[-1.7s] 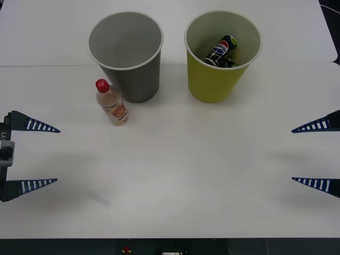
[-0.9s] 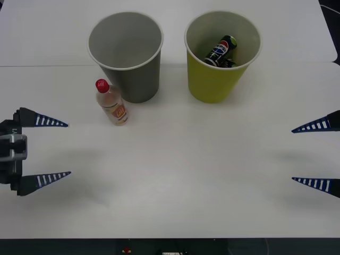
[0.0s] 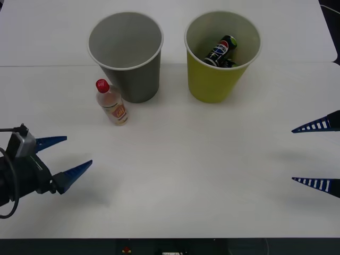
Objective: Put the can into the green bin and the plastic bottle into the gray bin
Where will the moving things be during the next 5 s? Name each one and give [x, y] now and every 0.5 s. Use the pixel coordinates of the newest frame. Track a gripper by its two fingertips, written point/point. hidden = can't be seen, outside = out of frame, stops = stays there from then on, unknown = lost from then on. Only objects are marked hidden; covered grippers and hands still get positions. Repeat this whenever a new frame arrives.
plastic bottle with red cap: [112, 104] [112, 104] [112, 104] [112, 104] [112, 104] [112, 104] [112, 104] [111, 104] [103, 109] [86, 112] [71, 107]
robot's left gripper: [89, 163]/[66, 140] [97, 144]/[71, 135] [105, 137]/[77, 134] [113, 128]/[83, 125] [122, 117]/[93, 115] [128, 109]/[100, 107] [130, 101]/[103, 100] [120, 101]/[112, 100] [112, 107]/[107, 106] [96, 114]/[91, 113] [85, 111]/[80, 110]

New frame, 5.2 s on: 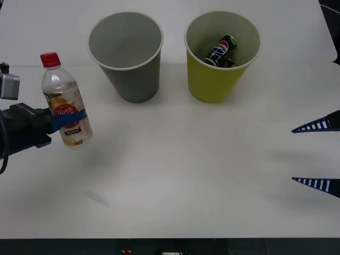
plastic bottle with red cap: [66, 104] [58, 87] [54, 55] [76, 22] [100, 14] [120, 15] [124, 46] [125, 64] [123, 67] stops
robot's left gripper: [81, 110]/[77, 108] [74, 97]/[69, 94] [67, 68]/[62, 65] [86, 35]/[82, 32] [111, 20]/[106, 17] [123, 19]/[118, 16] [131, 23]/[112, 11] [122, 28]/[98, 9] [91, 49]/[75, 26] [56, 88]/[49, 58] [42, 132]/[43, 94]

